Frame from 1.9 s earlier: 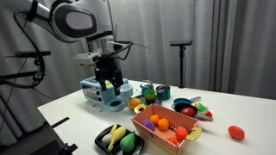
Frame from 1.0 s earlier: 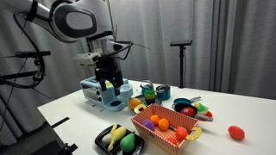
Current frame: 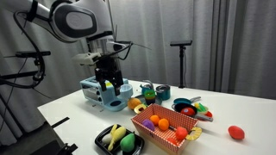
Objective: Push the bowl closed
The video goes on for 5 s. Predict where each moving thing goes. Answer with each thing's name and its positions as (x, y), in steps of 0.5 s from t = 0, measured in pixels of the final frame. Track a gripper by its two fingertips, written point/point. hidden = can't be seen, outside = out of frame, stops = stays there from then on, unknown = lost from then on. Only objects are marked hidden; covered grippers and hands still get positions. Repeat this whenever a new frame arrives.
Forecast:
light blue swing-out bowl: (124, 92) (124, 92) (124, 92) (124, 92) (124, 92) (124, 92) (124, 92) (123, 92) (123, 92) (120, 92) (114, 93)
black two-finger gripper: (104, 90)/(118, 95) (104, 90)/(118, 95) (104, 90)/(118, 95) (107, 89)/(121, 93) (116, 84)/(130, 87) (125, 84)/(139, 87) (134, 85)/(148, 86) (135, 89)/(145, 90) (135, 94)/(142, 95) (131, 94)/(133, 94) (123, 95)/(125, 96)

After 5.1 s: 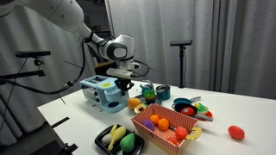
light blue swing-out bowl: (113, 93) (112, 93) (111, 93) (112, 93) (112, 93) (112, 93) (112, 93) (111, 93) (110, 92) (107, 91) (106, 91)
black two-finger gripper: (122, 96)/(124, 96) (115, 95)/(117, 95) (108, 94)/(110, 94) (104, 87)/(105, 87) (100, 79)/(101, 80) (101, 76)/(102, 77) (114, 81)/(116, 82) (118, 86)/(119, 87) (114, 91)/(115, 91) (110, 93)/(112, 94) (111, 92)/(113, 92)

